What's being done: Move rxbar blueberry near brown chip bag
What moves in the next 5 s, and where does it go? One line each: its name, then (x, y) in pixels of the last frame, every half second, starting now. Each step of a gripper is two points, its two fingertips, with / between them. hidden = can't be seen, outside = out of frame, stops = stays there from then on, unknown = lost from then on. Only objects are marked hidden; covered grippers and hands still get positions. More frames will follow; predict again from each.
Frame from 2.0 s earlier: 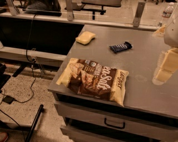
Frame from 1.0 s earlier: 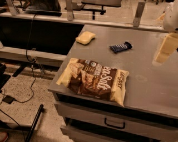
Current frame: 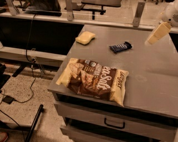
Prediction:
robot gripper: (147, 44)/(157, 23) (142, 46)/(154, 25) (139, 48)/(151, 28) (136, 52)/(148, 33) (135, 54)/(146, 35) (133, 55)/(144, 37) (132, 55)/(142, 39) (130, 56)/(139, 39) (128, 56)/(135, 39) (125, 57)/(131, 39) (123, 58)/(127, 39)

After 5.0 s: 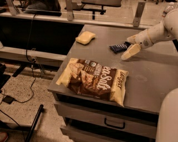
dark blue RXBAR snack bar: (121, 47) (121, 47) (121, 47) (120, 48) (118, 49) (118, 48) (118, 48) (122, 46) (126, 45) (132, 50) (134, 54)
robot gripper: (123, 58)/(127, 39) (121, 58)/(125, 40) (120, 58)/(123, 40) (119, 57)/(121, 42) (118, 53)/(119, 44) (118, 51)/(118, 45) (118, 51)/(118, 45) (122, 49)/(122, 43) (127, 49)/(126, 41) (133, 53)/(132, 45) (135, 58)/(134, 50)

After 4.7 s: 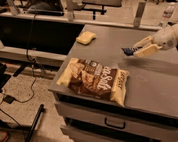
dark blue RXBAR snack bar: (133, 51) (134, 56) (132, 61) (131, 64) (133, 64) (136, 62) (136, 62) (135, 63) (136, 67) (137, 70) (137, 70)
robot gripper: (135, 55)/(134, 47) (136, 59)/(134, 52) (134, 64)/(132, 56) (133, 67)/(131, 59) (135, 68)/(133, 59) (138, 66)/(135, 58) (139, 66)/(136, 57) (138, 67)/(135, 58) (143, 71)/(135, 53) (147, 74)/(136, 47) (150, 73)/(139, 45)

